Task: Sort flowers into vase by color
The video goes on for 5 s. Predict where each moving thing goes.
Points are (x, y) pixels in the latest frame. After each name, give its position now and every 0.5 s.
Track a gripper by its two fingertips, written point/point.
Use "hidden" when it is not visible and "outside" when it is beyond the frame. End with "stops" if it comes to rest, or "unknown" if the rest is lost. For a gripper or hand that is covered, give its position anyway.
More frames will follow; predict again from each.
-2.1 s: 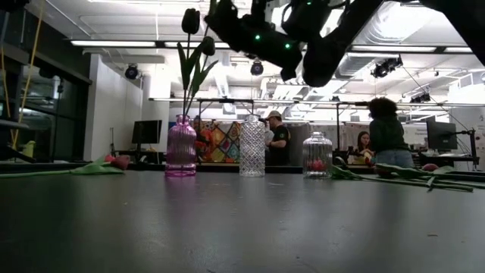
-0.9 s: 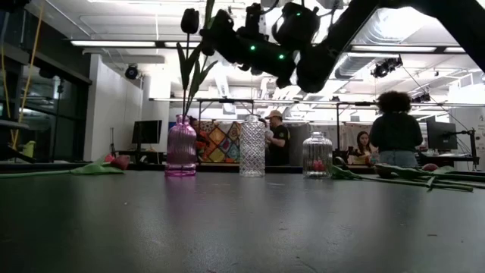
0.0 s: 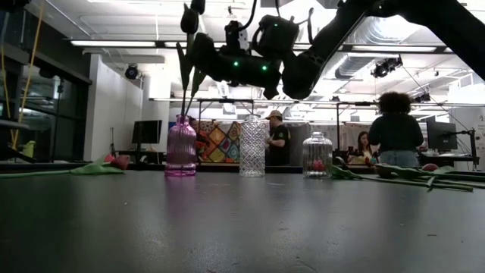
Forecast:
black tulip: (191, 69) (193, 79) (195, 87) stops
red tulip: (380, 177) (380, 177) (380, 177) (380, 177) (380, 177) (380, 177) (381, 175) (383, 165) (386, 156) (344, 93) (302, 43)
right gripper: (186, 50)/(193, 54) (186, 58)/(199, 61) (184, 58)/(199, 67) (241, 88)/(250, 92) (300, 121)/(304, 119) (352, 154)/(359, 152) (345, 167)/(362, 166) (352, 159)/(363, 159) (359, 152)/(364, 152) (331, 90)/(334, 92) (299, 39)/(302, 42)

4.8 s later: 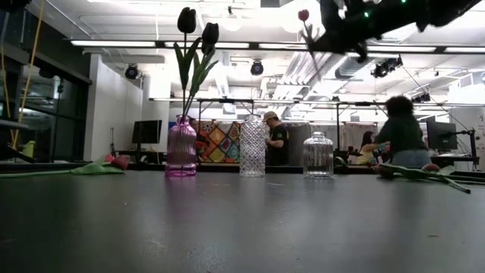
red tulip: (311, 47) (287, 37) (263, 27) (261, 41) (258, 55) (256, 68) (256, 74) (256, 80) (255, 85) stops
right gripper: (308, 46)/(311, 49) (286, 29)/(288, 32) (264, 12)/(266, 15) (260, 24)/(262, 27) (256, 35)/(258, 38) (255, 48)/(258, 51) (267, 66)/(273, 68) (279, 84)/(287, 86) (302, 104)/(313, 104) (367, 137)/(386, 128) (386, 144)/(403, 135)

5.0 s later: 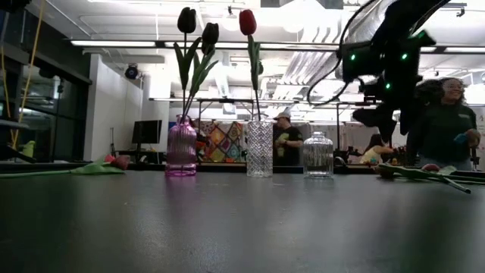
red tulip: (421, 176) (421, 176) (419, 176) (419, 176) (419, 176) (418, 176) (418, 172) (411, 143) (373, 88) (335, 33) (305, 6)
pink tulip: (429, 175) (429, 175) (429, 175) (429, 175) (429, 175) (429, 175) (428, 174) (424, 168) (420, 172) (417, 175) (415, 177)
right gripper: (386, 144)/(403, 135) (384, 160)/(395, 154) (381, 170)/(387, 168) (383, 170)/(395, 166) (386, 173)/(402, 168) (390, 175)/(399, 173) (390, 169)/(395, 168) (371, 132)/(375, 132) (344, 85)/(348, 84) (318, 37)/(321, 36) (301, 6)/(304, 5)

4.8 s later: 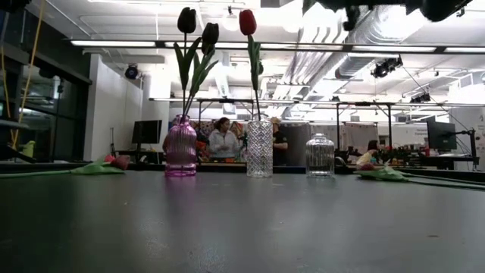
red tulip: (312, 0) (295, 15) (285, 32) (279, 51) (273, 70) (269, 86) (270, 92) stops
left gripper: outside outside outside outside outside outside outside outside outside (123, 94)/(127, 92) (88, 126)/(96, 131)
right gripper: (302, 9)/(305, 8) (300, 3)/(303, 2) (294, 5)/(297, 6) (287, 14)/(290, 16) (280, 23)/(283, 26) (270, 31)/(279, 42) (271, 45)/(286, 57) (290, 66)/(303, 74) (302, 70)/(313, 78) (311, 75)/(321, 83) (312, 89)/(322, 95)

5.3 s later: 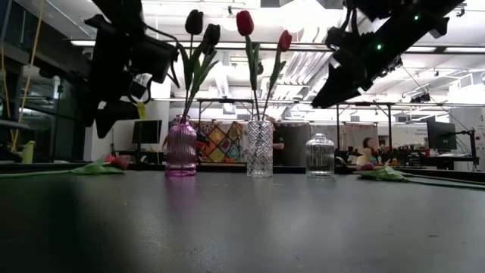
red tulip: (62, 168) (62, 168) (62, 168) (62, 167) (68, 158) (83, 136) (115, 81) (125, 2) hidden (269, 11) (266, 24)
left gripper: (87, 127)/(101, 138) (82, 140)/(93, 148) (77, 161)/(88, 164) (77, 165)/(89, 167) (88, 156)/(93, 157) (103, 130)/(107, 130) (136, 70)/(140, 67) outside outside outside (264, 2)/(266, 5)
right gripper: (311, 104)/(319, 108) (309, 108)/(317, 111) (305, 104)/(317, 107) (305, 104)/(317, 107) (305, 104)/(317, 107) (304, 103)/(317, 107) (302, 99)/(314, 105) (301, 99)/(314, 105) (300, 99)/(316, 104) (298, 94)/(316, 97) (299, 99)/(310, 101)

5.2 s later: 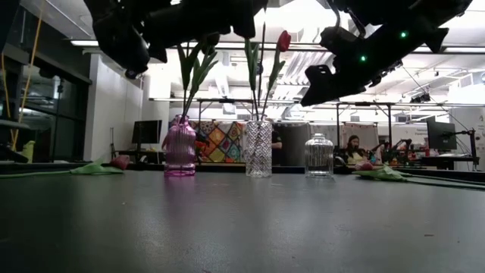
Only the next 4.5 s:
red tulip: (264, 32) (263, 42) (259, 57) (260, 83) (261, 89) stops
left gripper: (264, 2)/(266, 5) (261, 15)/(262, 18) (256, 27)/(258, 30) (251, 35)/(265, 38) (247, 36)/(266, 38) (244, 47)/(274, 49) (221, 27)/(226, 54) (189, 7)/(197, 21) (182, 3)/(192, 13) (182, 3)/(192, 13)
right gripper: (301, 104)/(306, 105) (301, 103)/(306, 104) (301, 102)/(305, 104) (301, 102)/(305, 104) (301, 102)/(305, 104) (301, 102)/(305, 104) (329, 129)/(348, 126) (365, 162)/(391, 157) (374, 174)/(399, 172) (381, 180)/(399, 176)

